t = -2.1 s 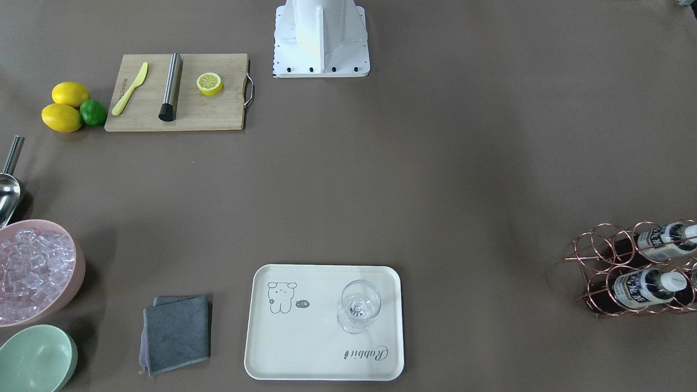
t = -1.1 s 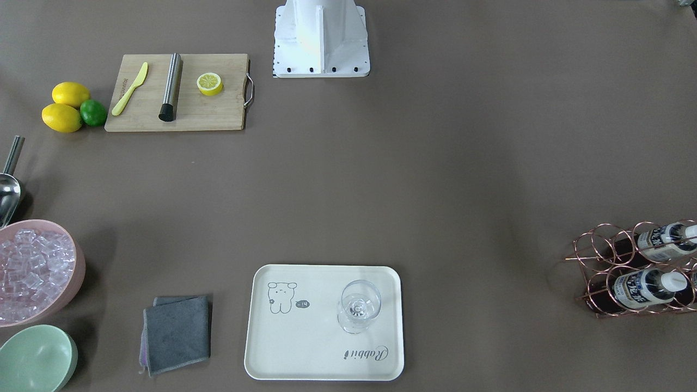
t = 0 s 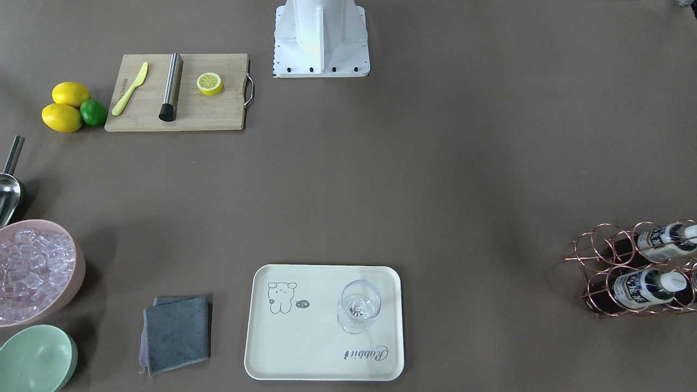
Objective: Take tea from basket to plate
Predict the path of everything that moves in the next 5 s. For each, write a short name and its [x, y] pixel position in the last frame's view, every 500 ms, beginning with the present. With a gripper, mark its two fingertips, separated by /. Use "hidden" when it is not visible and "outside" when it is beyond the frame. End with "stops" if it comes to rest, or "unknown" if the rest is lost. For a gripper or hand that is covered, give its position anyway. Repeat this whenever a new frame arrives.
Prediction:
copper wire basket: [651, 270] [643, 264] [607, 240] [571, 215] [521, 192] [431, 174] [389, 159] [353, 145] [316, 131] stops
tea bottle with white cap: [636, 291] [626, 285] [584, 261] [541, 237] [485, 214] [392, 193] [350, 178] [313, 162] [277, 146] stops
tea bottle with white cap: [658, 244] [650, 238] [613, 214] [577, 189] [527, 167] [435, 153] [392, 139] [353, 125] [315, 111] stops
tea bottle with white cap: [692, 290] [686, 284] [655, 260] [625, 236] [578, 213] [480, 193] [435, 177] [395, 161] [355, 145] stops
robot's left gripper: outside outside outside outside [599, 151]/[592, 139] [464, 124]/[461, 113] [375, 104]/[373, 95] [330, 87]/[329, 78] [321, 82]/[320, 73] stops
robot's right gripper: outside outside outside outside [54, 151]/[6, 175] [99, 140]/[55, 169] [135, 134]/[90, 168] [205, 132]/[165, 164] [250, 118]/[212, 149] [272, 108]/[236, 137] [282, 102]/[248, 131]

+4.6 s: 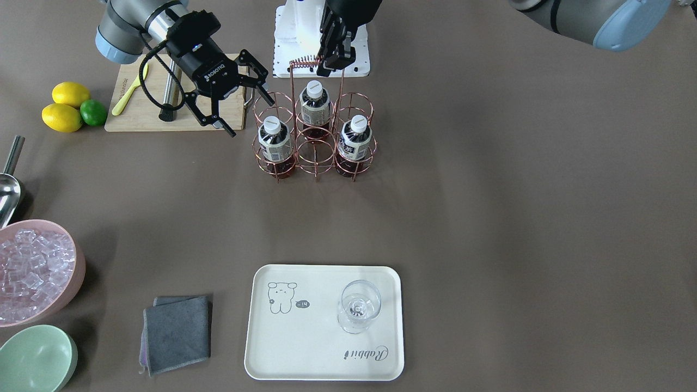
copper wire basket: [316, 131] [316, 131] [316, 131] [315, 131] [314, 132] [313, 135] [312, 137] [313, 135] [314, 136] [315, 147] [338, 155]
tea bottle with white cap: [276, 145] [276, 145] [276, 145] [275, 146] [271, 147] [268, 144] [261, 143] [231, 162] [207, 197] [213, 275] [260, 309]
tea bottle with white cap: [315, 109] [315, 109] [315, 109] [314, 109] [312, 111] [309, 114] [307, 116] [311, 114] [313, 115] [316, 126] [339, 134]
tea bottle with white cap: [354, 144] [354, 144] [354, 144] [354, 143] [354, 143] [354, 143] [354, 143] [355, 145] [355, 150] [359, 162] [385, 171]
robot's left gripper: [321, 81]/[320, 72] [322, 81]/[320, 72] [322, 81]/[320, 72] [322, 81]/[321, 72] [321, 81]/[320, 72] [321, 80]/[320, 71] [321, 80]/[320, 71] [322, 81]/[320, 71] [325, 83]/[323, 73] [332, 88]/[331, 79] [362, 103]/[359, 93]
robot's right gripper: [274, 106]/[238, 135] [283, 102]/[248, 131] [289, 106]/[255, 134] [287, 121]/[263, 140] [281, 128]/[268, 137] [280, 118]/[266, 128] [270, 110]/[254, 121] [258, 97]/[240, 109] [199, 168]/[178, 181] [213, 263]/[192, 277] [265, 303]/[245, 315]

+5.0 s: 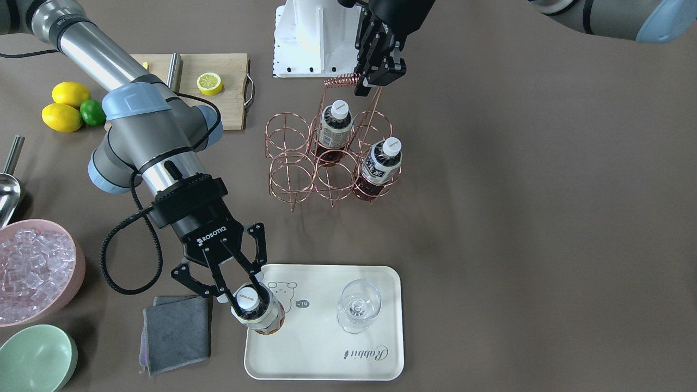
copper wire basket: [332, 152] [399, 180] [465, 202] [533, 218] [600, 234] [640, 249] [648, 262] stops
tea bottle with white cap: [259, 309] [273, 304] [281, 300] stops
tea bottle with white cap: [333, 132] [402, 155] [470, 175] [537, 192] [605, 209] [649, 225] [662, 237] stops
tea bottle with white cap: [378, 169] [454, 190] [524, 211] [586, 232] [648, 253] [684, 270] [688, 283] stops
robot's left gripper: [358, 101]/[355, 92] [435, 119]/[429, 108] [557, 152]/[548, 141] [669, 174]/[661, 162] outside outside outside outside stops
robot's right gripper: [262, 302]/[242, 315] [280, 297]/[261, 308] [288, 291]/[269, 301] [297, 281]/[259, 303] [302, 272]/[252, 301] [300, 226]/[247, 256] [245, 202]/[187, 219] [90, 214]/[31, 213] outside outside outside

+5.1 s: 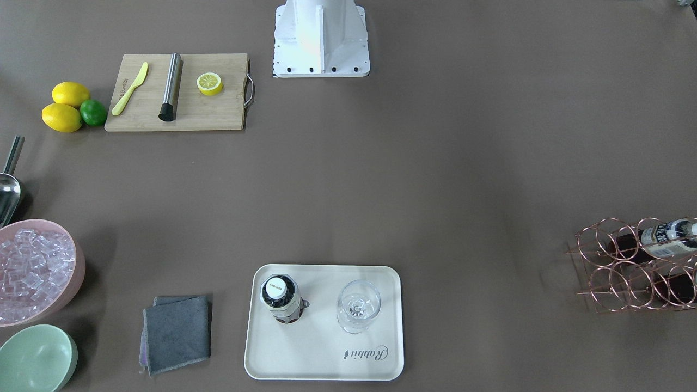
tea bottle with white cap: [662, 240] [657, 238] [652, 235] stops

